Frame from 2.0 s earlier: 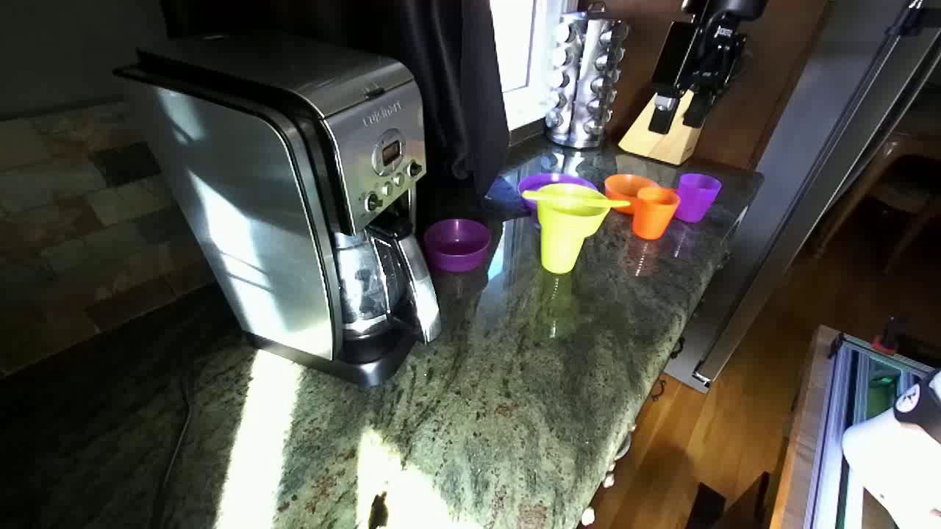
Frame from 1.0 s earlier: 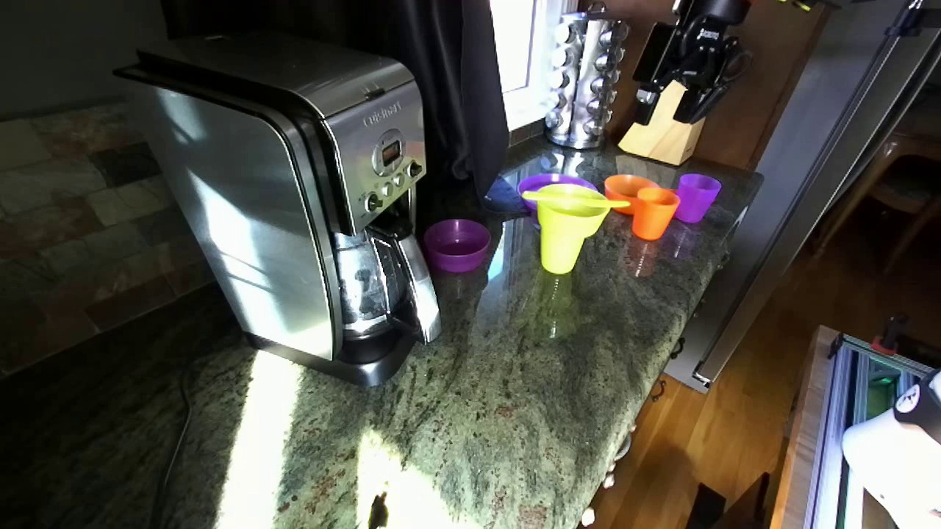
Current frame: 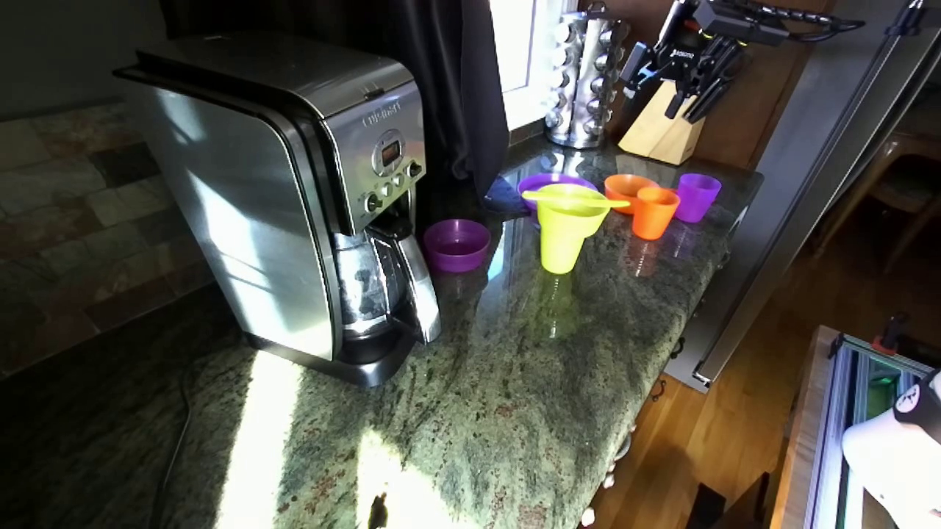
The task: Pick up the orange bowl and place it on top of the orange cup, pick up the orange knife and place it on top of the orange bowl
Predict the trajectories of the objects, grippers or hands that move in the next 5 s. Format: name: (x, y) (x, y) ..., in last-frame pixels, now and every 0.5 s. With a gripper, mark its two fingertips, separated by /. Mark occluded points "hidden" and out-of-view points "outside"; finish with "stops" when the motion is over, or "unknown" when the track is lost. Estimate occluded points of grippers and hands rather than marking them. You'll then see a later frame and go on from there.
orange bowl: (631, 194) (631, 194) (631, 194) (631, 194) (631, 194) (631, 194) (628, 191) (624, 187) (623, 168) (640, 141) (662, 148)
gripper: (667, 117)/(627, 113) (662, 121)/(625, 122) (640, 133)/(615, 143) (624, 164)/(607, 177) (622, 176)/(603, 189) (622, 181)/(599, 190) (612, 189)/(599, 193) (604, 186)/(602, 186) (608, 163)/(607, 163) (623, 135)/(622, 135) (641, 136)/(640, 136)

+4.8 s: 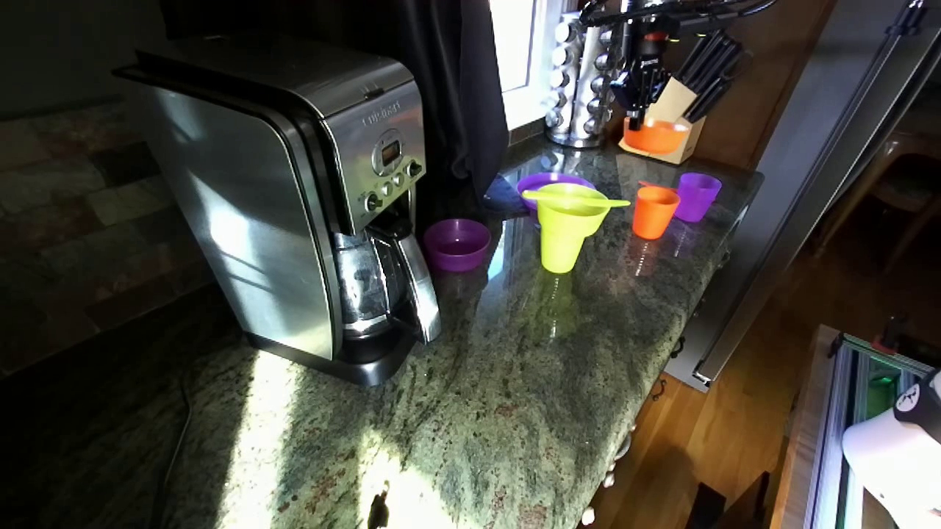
orange bowl: (654, 137) (674, 164) (684, 181) (693, 196) (700, 209) (691, 200) (677, 181) (664, 180) stops
gripper: (637, 130)/(636, 130) (651, 156)/(650, 157) (662, 167)/(660, 168) (667, 188)/(666, 188) (682, 205)/(681, 206) (677, 200)/(675, 201) (659, 175)/(658, 175) (645, 177)/(644, 178) stops

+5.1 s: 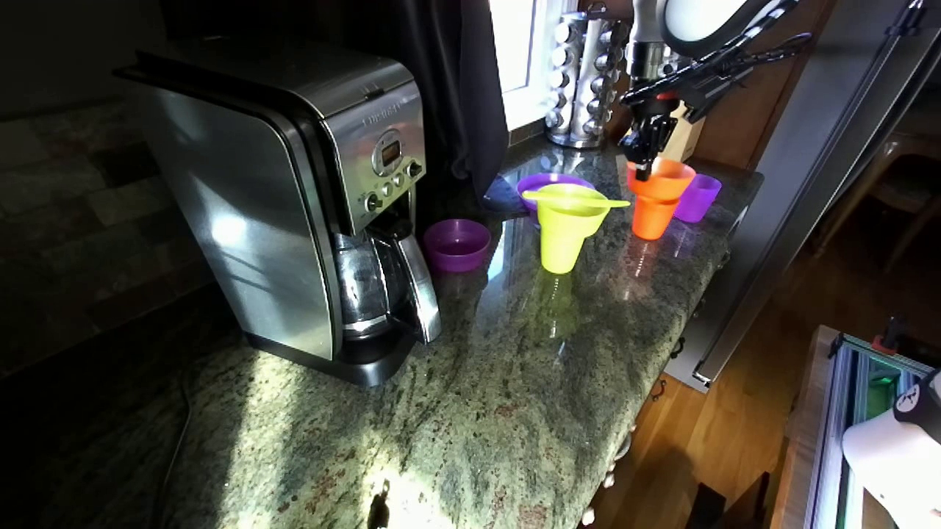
gripper: (643, 178)/(642, 179) (648, 179)/(647, 179) (648, 180)/(647, 181) (648, 182)/(647, 183) (650, 180)/(641, 186) (660, 166)/(635, 184) (681, 128)/(648, 143) (683, 124)/(650, 139) (708, 98)/(673, 110) (693, 106)/(669, 120) (692, 129)/(673, 144)

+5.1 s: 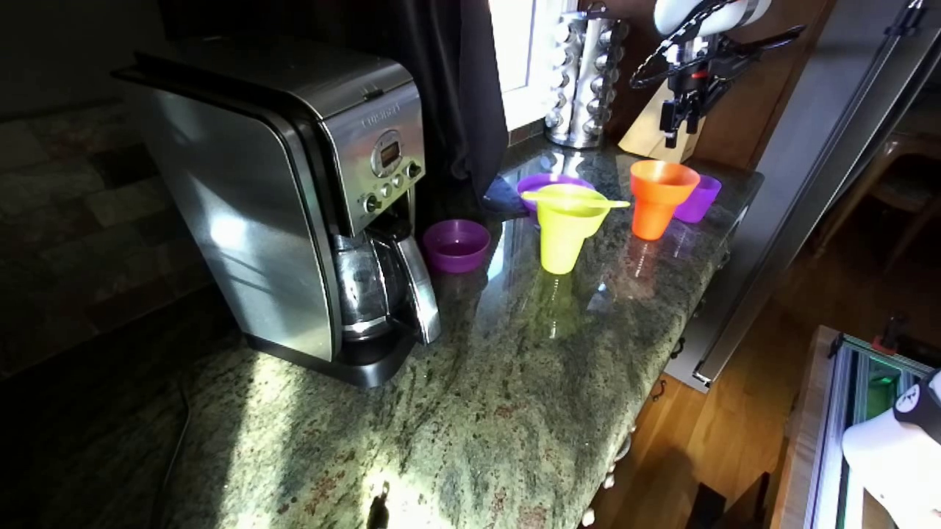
gripper: (692, 132)/(673, 146) (690, 133)/(671, 146) (690, 153)/(672, 164) (682, 162)/(669, 174) (679, 171)/(669, 182) (677, 178)/(669, 189) (676, 182)/(669, 192) (677, 183)/(671, 192) (678, 187)/(676, 189) (676, 186)/(675, 188) (673, 168)/(672, 170)

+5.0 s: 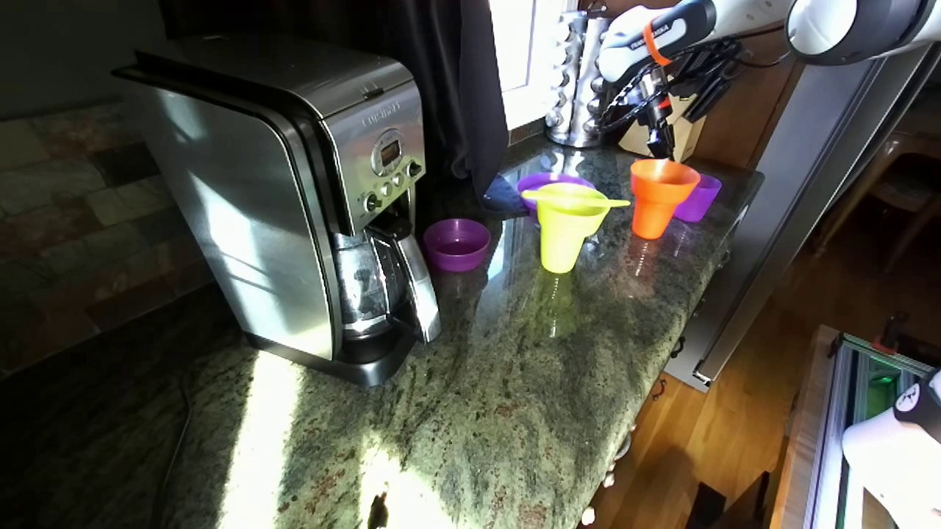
orange plastic knife: hidden hidden (678, 143) (682, 141) (690, 142) (690, 141) (702, 138) (713, 140) (695, 148) (677, 156) (666, 166)
gripper: (673, 168)/(672, 170) (676, 148)/(674, 150) (677, 138)/(677, 139) (681, 137)/(682, 139) (690, 137)/(692, 138) (688, 137)/(690, 138) (700, 133)/(703, 135) (713, 135)/(715, 137) (700, 141)/(703, 143) (676, 153)/(679, 154) (665, 162)/(669, 164)

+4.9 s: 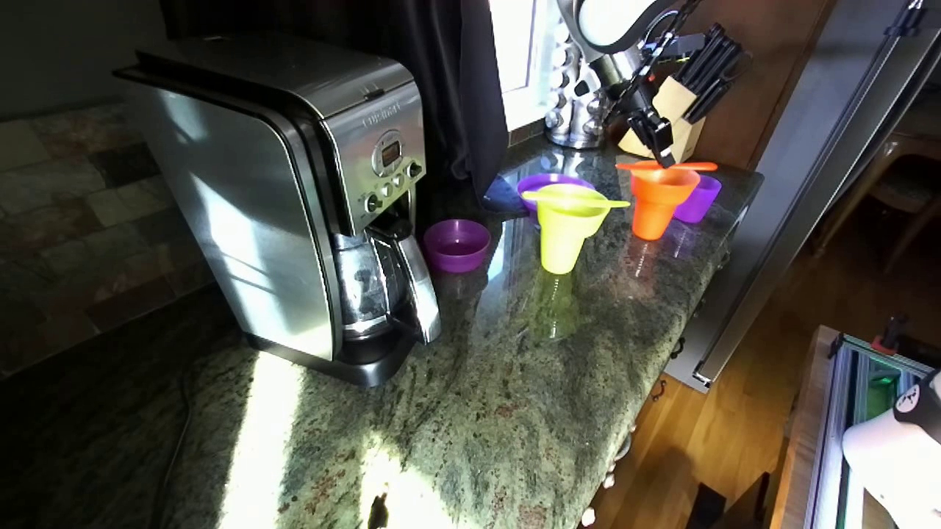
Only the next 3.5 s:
gripper: (666, 162)/(670, 164) (658, 164)/(661, 166) (651, 160)/(662, 166) (647, 147)/(668, 158) (657, 146)/(675, 159) (707, 126)/(721, 140) (711, 125)/(717, 139) (693, 126)/(690, 142)

